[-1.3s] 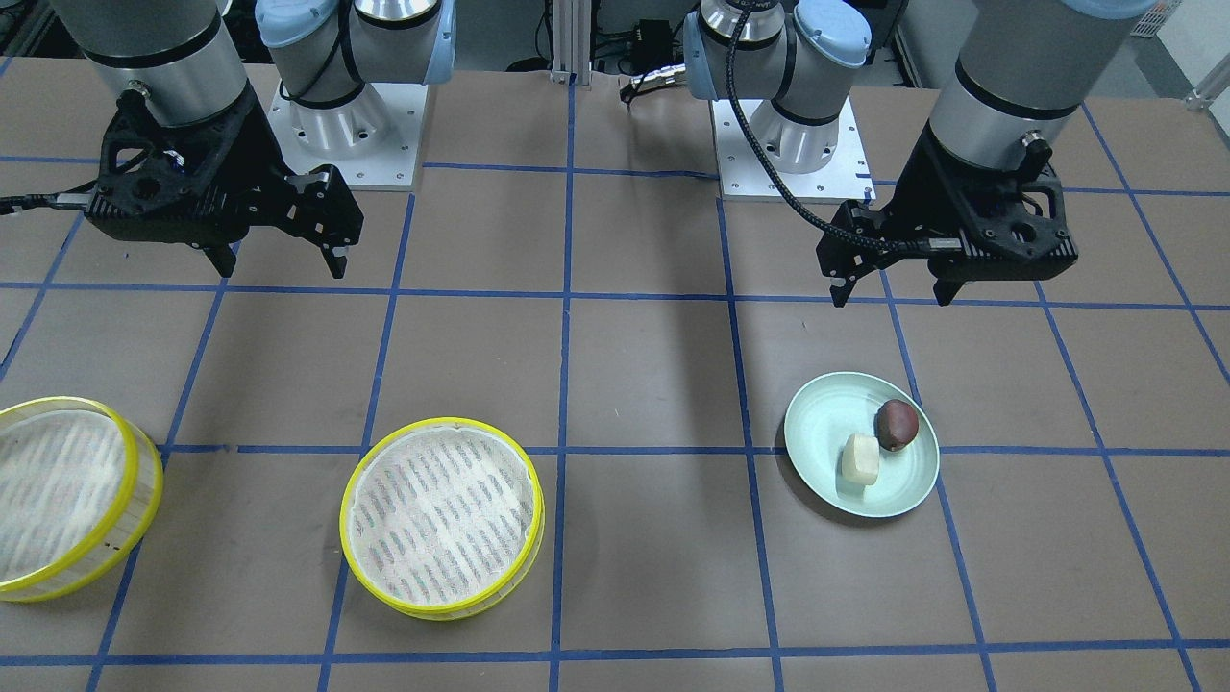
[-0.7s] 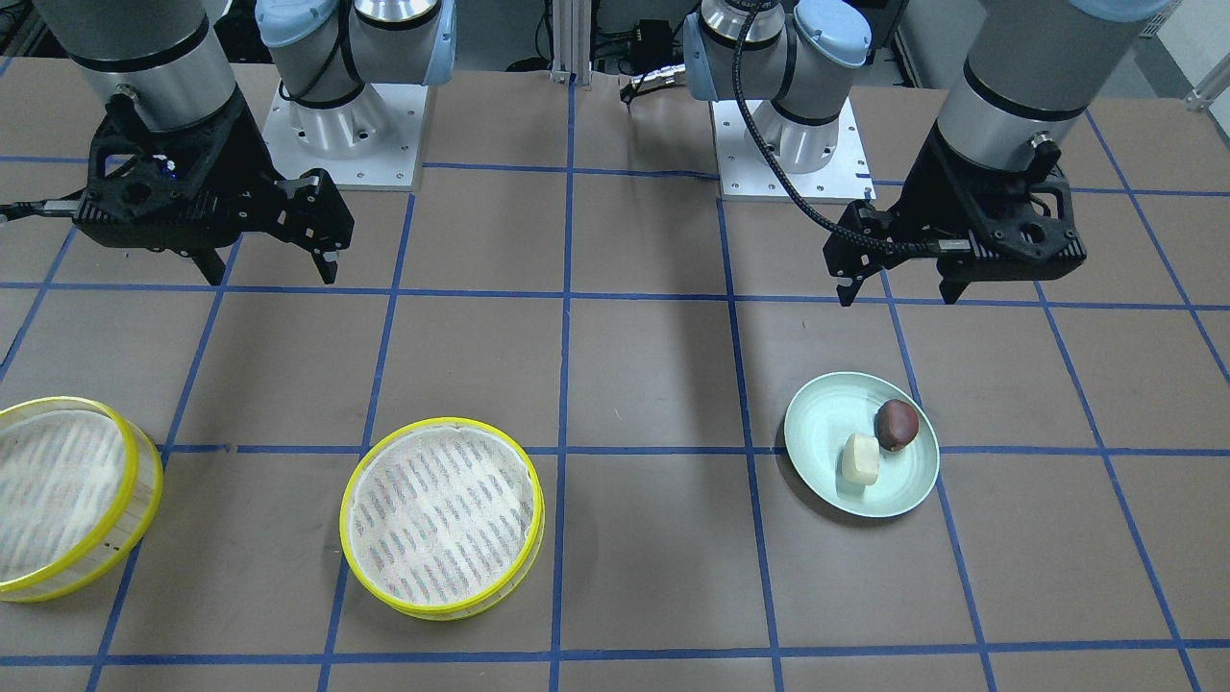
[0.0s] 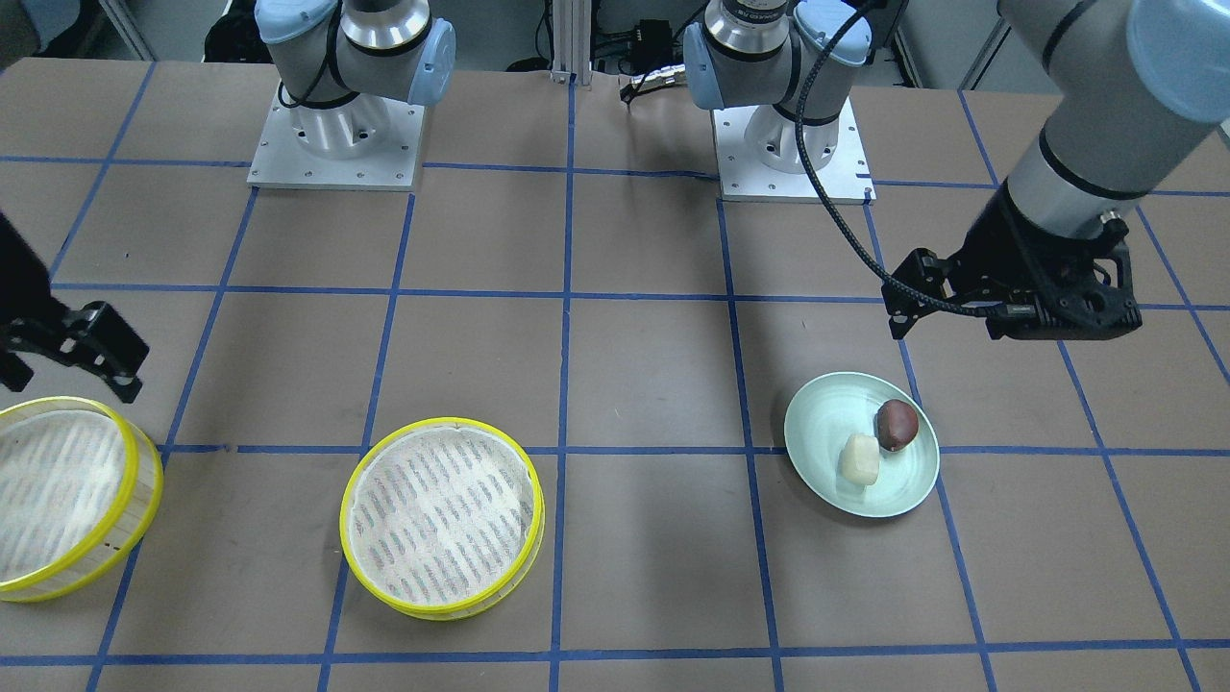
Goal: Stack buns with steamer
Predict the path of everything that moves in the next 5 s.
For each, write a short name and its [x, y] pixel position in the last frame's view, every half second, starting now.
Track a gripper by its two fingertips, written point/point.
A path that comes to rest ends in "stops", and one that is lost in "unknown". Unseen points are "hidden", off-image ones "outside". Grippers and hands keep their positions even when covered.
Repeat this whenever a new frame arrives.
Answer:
white bun: [859, 459] [859, 459] [859, 459] [859, 459] [859, 459] [769, 475] [643, 483] [538, 477] hidden hidden hidden
yellow-rimmed steamer tier: [56, 498] [56, 498] [56, 498] [56, 498] [56, 498] [56, 498] [56, 493] [54, 482] [40, 474] [77, 470] [172, 463]
robot's left gripper: [982, 333]/[894, 335] [945, 445]/[869, 440] [902, 482]/[835, 474] [883, 482]/[825, 475] [854, 486]/[847, 486] [797, 505]/[792, 506] [646, 521]/[643, 522] [527, 509]/[523, 509] [503, 502]/[498, 504] [520, 503]/[477, 514] [557, 509]/[488, 527]
robot's right gripper: [134, 392]/[33, 383] outside outside outside outside outside outside outside outside outside [8, 465]/outside

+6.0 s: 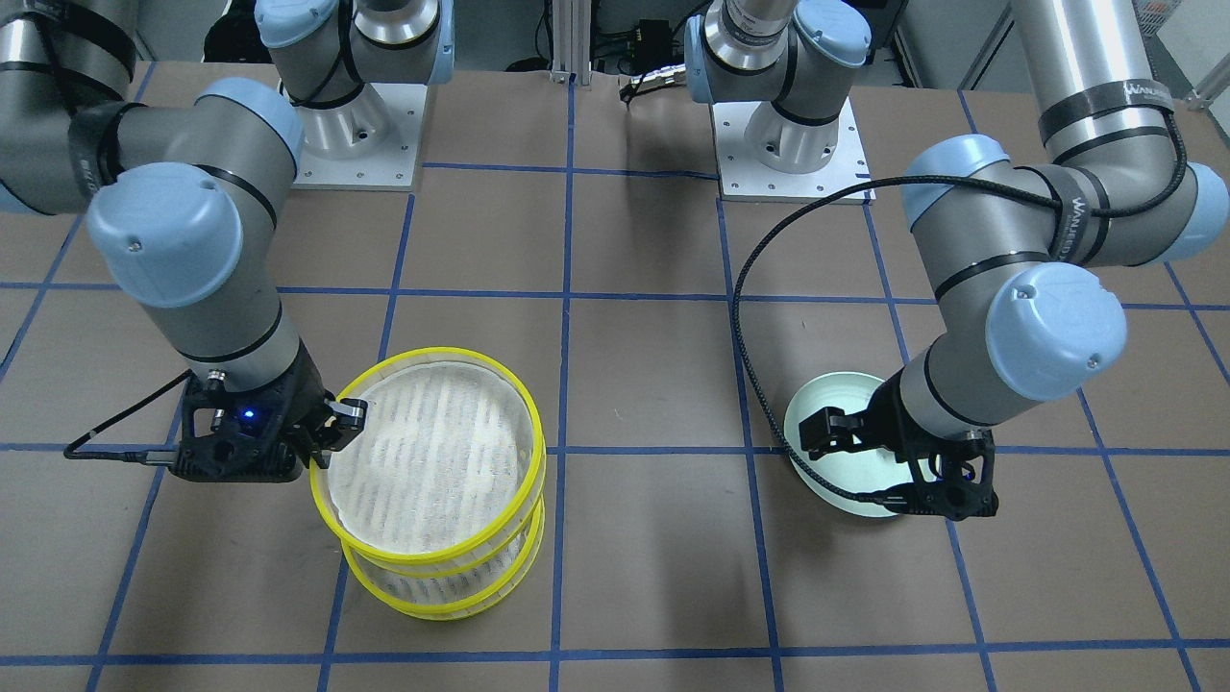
brown bun: hidden hidden [896, 423] [896, 423] [884, 432] [848, 448] [759, 472] [633, 480] [541, 469] [503, 470] [500, 478]
yellow-rimmed steamer tier: [429, 463] [431, 479] [433, 492] stops
robot's left gripper: [893, 453]/[815, 451] [921, 433]/[856, 411] [913, 440]/[852, 415] [915, 446]/[857, 422] [897, 441]/[877, 433] [860, 467]/[850, 465] [788, 486]/[779, 486] [650, 498]/[642, 500] [536, 487]/[528, 488] [506, 482]/[488, 487] [533, 467]/[467, 488]
robot's right gripper: [324, 458]/[317, 458] [328, 476]/[321, 475] [336, 484]/[328, 484] [337, 492]/[329, 492] [336, 493]/[329, 493] [345, 492]/[322, 491] [344, 469]/[254, 465] [336, 317]/[235, 314] [350, 238]/[250, 237] stops

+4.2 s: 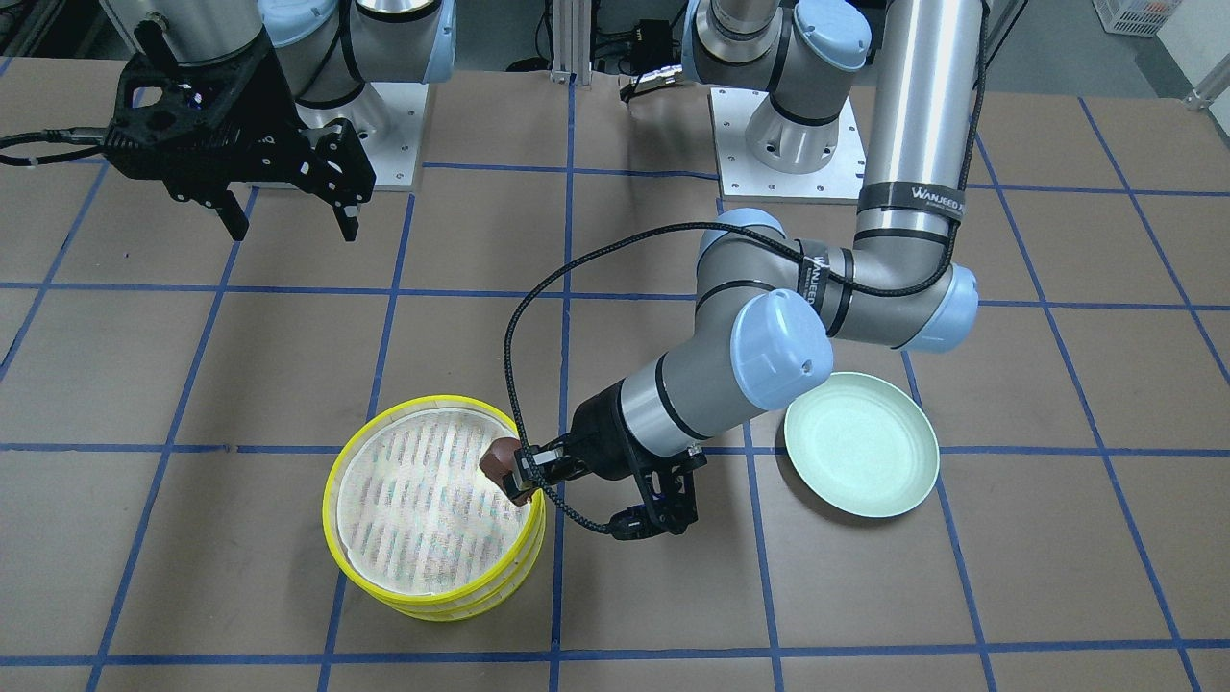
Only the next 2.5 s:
robot's left gripper: [517, 486]/[508, 488] [514, 477]/[475, 488] [554, 468]/[484, 483] [741, 460]/[661, 458] [919, 367]/[827, 365] [940, 288]/[845, 287]

